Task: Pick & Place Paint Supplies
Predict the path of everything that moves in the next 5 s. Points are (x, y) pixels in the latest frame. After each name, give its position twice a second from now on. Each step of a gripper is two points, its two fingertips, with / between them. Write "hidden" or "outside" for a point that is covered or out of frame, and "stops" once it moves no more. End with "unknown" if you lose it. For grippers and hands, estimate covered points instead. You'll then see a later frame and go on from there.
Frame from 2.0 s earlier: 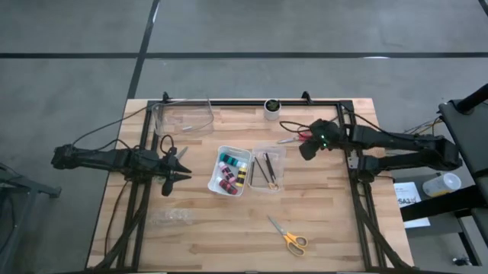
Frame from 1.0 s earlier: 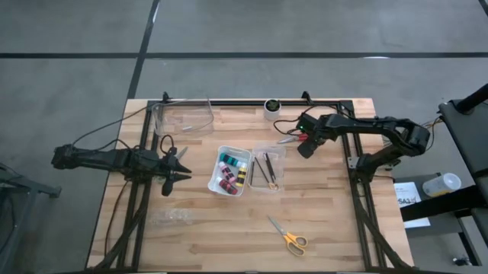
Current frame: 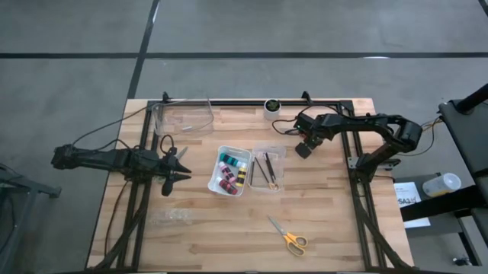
red-handled scissors: (301, 136) (297, 131) (294, 125) (283, 118) (244, 103) (213, 105) (200, 110) (196, 112) (193, 117) (187, 126) (187, 126)
robot's right gripper: (310, 143)/(310, 143) (310, 142)/(310, 142) (306, 138)/(306, 137) (292, 128)/(292, 128) (253, 116)/(254, 115) (225, 115)/(225, 114) (207, 119)/(207, 118) (207, 121)/(207, 120) (208, 120)/(208, 120) (208, 121)/(209, 117) (206, 120)/(207, 115)

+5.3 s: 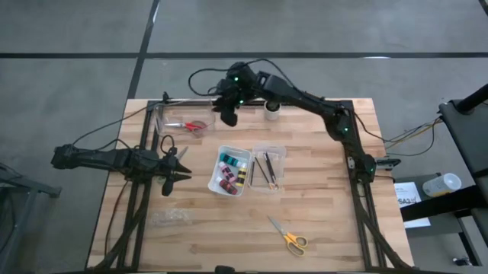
robot's left gripper: (192, 173)/(191, 177) (192, 173)/(191, 177) (192, 173)/(191, 177) (192, 173)/(191, 177) (192, 173)/(191, 177) (192, 173)/(191, 177) (192, 173)/(191, 177) (192, 173)/(191, 177) (192, 172)/(191, 178) (192, 168)/(193, 170) (177, 172)/(181, 175)
robot's right gripper: (213, 111)/(213, 107) (226, 119)/(227, 114) (266, 124)/(269, 119) (291, 134)/(293, 130) (307, 133)/(308, 128) (312, 132)/(313, 128) stops

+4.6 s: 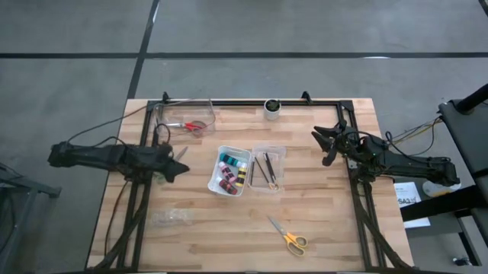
green-handled scissors: (170, 165) (170, 165) (170, 165) (170, 165) (170, 165) (170, 165) (170, 165) (172, 166) (175, 167) (179, 169) (180, 169)
robot's left gripper: (189, 167)/(190, 169) (175, 174)/(179, 177) (171, 176)/(176, 183) (171, 176)/(176, 185) (164, 185)/(175, 186) (169, 173)/(179, 171) (171, 175)/(181, 175) (176, 174)/(186, 173) (173, 174)/(183, 173) (187, 175)/(197, 174) (188, 178)/(198, 176)

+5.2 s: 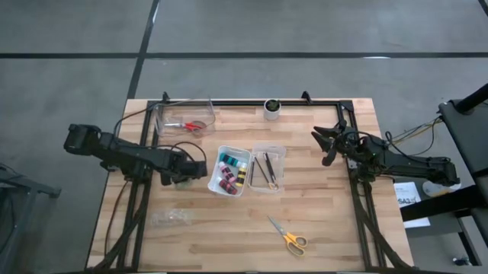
green-handled scissors: (180, 169) (180, 169) (181, 167) (183, 161) (177, 122) hidden (182, 113) (184, 117) (186, 119) (185, 117) (187, 122)
robot's left gripper: (188, 179)/(196, 178) (191, 179)/(192, 179) (193, 180)/(195, 179) (195, 173)/(196, 172) (191, 138)/(192, 138) (185, 127)/(186, 127) (187, 123)/(188, 124) (185, 126)/(186, 127) (185, 128)/(186, 129) (184, 129)/(185, 130) (184, 133)/(184, 135)

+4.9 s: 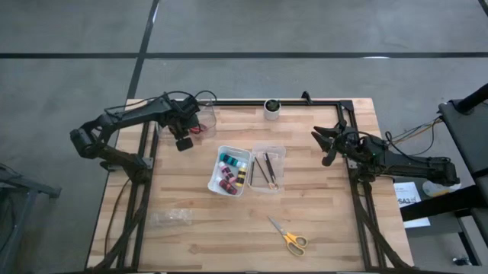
robot's left gripper: (183, 134)/(184, 135) (184, 130)/(186, 136) (192, 123)/(196, 128) (214, 134)/(216, 141) (215, 132)/(218, 139) (220, 126)/(222, 134) (222, 125)/(225, 132) (221, 128)/(223, 135) (219, 138)/(221, 145) (215, 139)/(218, 145) (200, 140)/(201, 148)

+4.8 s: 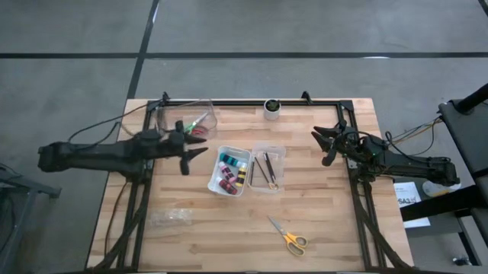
robot's left gripper: (208, 140)/(209, 148) (197, 143)/(198, 151) (199, 147)/(200, 154) (199, 148)/(200, 154) (199, 153)/(200, 159) stops
robot's right gripper: (311, 132)/(313, 128) (311, 132)/(313, 128) (311, 132)/(313, 128) (311, 132)/(313, 128) (311, 132)/(313, 128) (311, 132)/(313, 128) (311, 133)/(312, 129) (305, 144)/(305, 139) (299, 157)/(301, 152) (308, 200)/(310, 194) (301, 228)/(303, 222)

